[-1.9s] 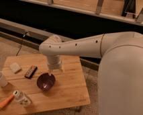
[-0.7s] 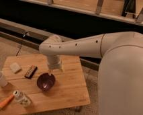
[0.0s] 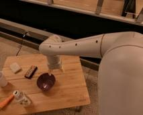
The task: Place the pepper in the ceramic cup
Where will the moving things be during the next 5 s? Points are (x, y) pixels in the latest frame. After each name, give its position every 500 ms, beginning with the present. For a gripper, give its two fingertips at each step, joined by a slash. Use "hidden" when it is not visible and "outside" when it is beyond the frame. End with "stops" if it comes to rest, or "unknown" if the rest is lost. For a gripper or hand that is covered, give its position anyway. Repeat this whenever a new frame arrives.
robot's right gripper: (52, 76)/(65, 74) (52, 76)/(65, 74) (52, 76)/(65, 74) (52, 76)/(65, 74) (52, 76)/(65, 74) (48, 76)/(62, 72) (37, 78)/(51, 71) (23, 82)/(38, 72) (8, 87)/(24, 75) outside/(14, 79) outside/(11, 83)

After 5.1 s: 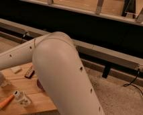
robot's right gripper: outside/(11, 85) (3, 103)/(13, 87) (5, 103)/(12, 87) (7, 103)/(11, 88) (7, 103)/(12, 88) (7, 103)/(11, 88) (7, 103)/(12, 88) (11, 99)/(13, 84) (15, 99)/(15, 85) (10, 99)/(9, 85) (10, 100)/(6, 88)

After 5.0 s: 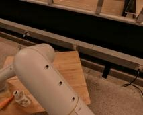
orange pepper: (6, 102) (6, 102) (6, 102) (6, 102) (6, 102) (6, 101) (6, 99) (5, 92) (4, 88) (2, 84) hidden
robot's right gripper: (10, 100)/(6, 88) (8, 102)/(4, 90) (6, 110)/(3, 97) (6, 113)/(3, 100) (5, 113)/(0, 100) (3, 109)/(1, 105) outside outside outside outside outside

